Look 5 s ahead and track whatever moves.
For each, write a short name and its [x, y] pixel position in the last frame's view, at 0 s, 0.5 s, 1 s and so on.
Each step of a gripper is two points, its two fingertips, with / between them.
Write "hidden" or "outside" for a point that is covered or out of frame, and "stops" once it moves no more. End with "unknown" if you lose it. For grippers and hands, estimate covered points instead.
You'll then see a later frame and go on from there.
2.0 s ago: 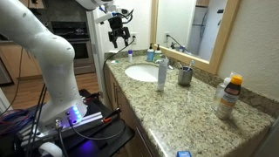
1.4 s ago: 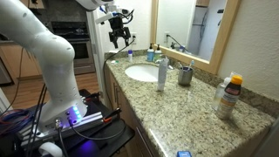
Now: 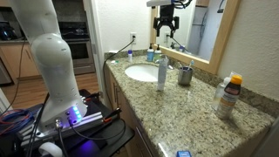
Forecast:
purple and white toothpaste tube: [184, 73] [184, 73] [184, 73] [184, 73] [184, 73] [185, 73] [184, 72] [185, 69] [193, 50] [198, 44] [195, 62]
gripper: [171, 38]/[159, 37] [176, 41]/[162, 41] [187, 49]/[173, 49] [189, 54]/[175, 55] [192, 64]/[178, 65] [190, 68]/[182, 68] [182, 66]/[182, 66] [185, 65]/[184, 65] [196, 41]/[195, 41] [207, 22]/[207, 23] [192, 64]/[191, 64]

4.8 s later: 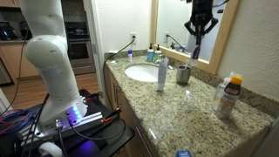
purple and white toothpaste tube: [196, 54] [194, 74] [194, 85] [199, 84] [204, 84] [204, 86] [201, 98] stops
gripper: [200, 45]/[199, 45] [188, 81]/[188, 81] [202, 78]/[202, 78] [206, 76]/[206, 76] [205, 82]/[205, 81] [211, 81]/[207, 79] [228, 60]/[216, 57] [222, 32]/[204, 33] [209, 32]/[192, 34] [202, 36]/[186, 39] [202, 44]/[186, 47]

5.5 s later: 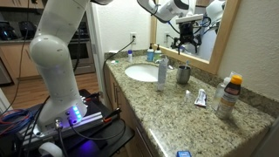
blue and white toothbrush: [185, 70] [185, 70] [185, 70] [185, 70] [185, 68] [187, 61] [190, 53] [201, 42] [200, 60] [196, 73] [192, 85]
gripper: [196, 53]/[180, 54] [194, 57]/[179, 58] [193, 65]/[178, 65] [191, 67]/[177, 67] [188, 69]/[181, 68] [186, 68]/[185, 68] [191, 53]/[190, 53] [203, 35]/[202, 36] [200, 61]/[199, 61] [192, 82]/[191, 82] [201, 90]/[194, 90]

